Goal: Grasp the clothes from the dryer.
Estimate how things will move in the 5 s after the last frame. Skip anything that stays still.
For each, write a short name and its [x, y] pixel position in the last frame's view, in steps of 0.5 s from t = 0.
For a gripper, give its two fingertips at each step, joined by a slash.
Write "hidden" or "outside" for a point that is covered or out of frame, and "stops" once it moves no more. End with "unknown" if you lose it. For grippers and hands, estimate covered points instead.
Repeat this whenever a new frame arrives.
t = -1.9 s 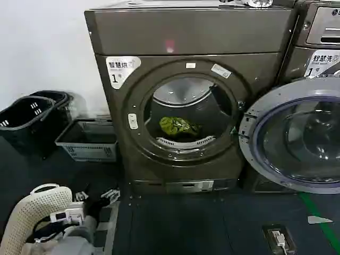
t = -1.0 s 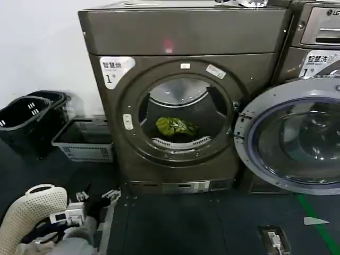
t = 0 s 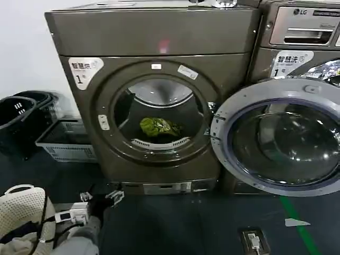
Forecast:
green patterned garment: [160, 127] [154, 127] [148, 128] [144, 128] [141, 130] [140, 133] [140, 138] [139, 143] [138, 149] [136, 157] [133, 165]

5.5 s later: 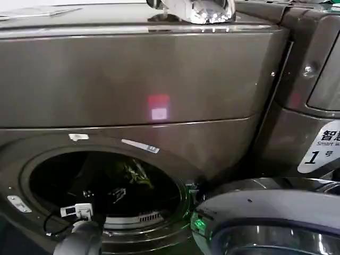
green patterned garment: [131, 172] [130, 171] [130, 171] [130, 171] [130, 171] [130, 171] [130, 171] [130, 171] [130, 168] [131, 166] [131, 163]
robot's left gripper: [100, 173]/[120, 172] [106, 160]/[124, 160] [114, 146]/[129, 151] [136, 152]/[140, 167] [130, 161]/[128, 177] [129, 157]/[128, 172] [131, 161]/[130, 176] [133, 169]/[133, 171] [136, 172]/[136, 172] [137, 168]/[137, 168] [145, 143]/[145, 143]

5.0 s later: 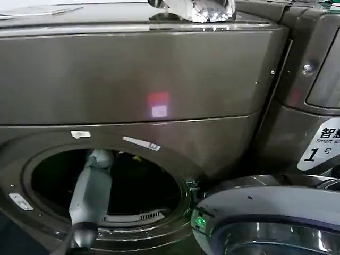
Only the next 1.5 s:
robot's left gripper: [145, 143]/[145, 143] [136, 123]/[136, 123] [127, 127]/[127, 127] unknown

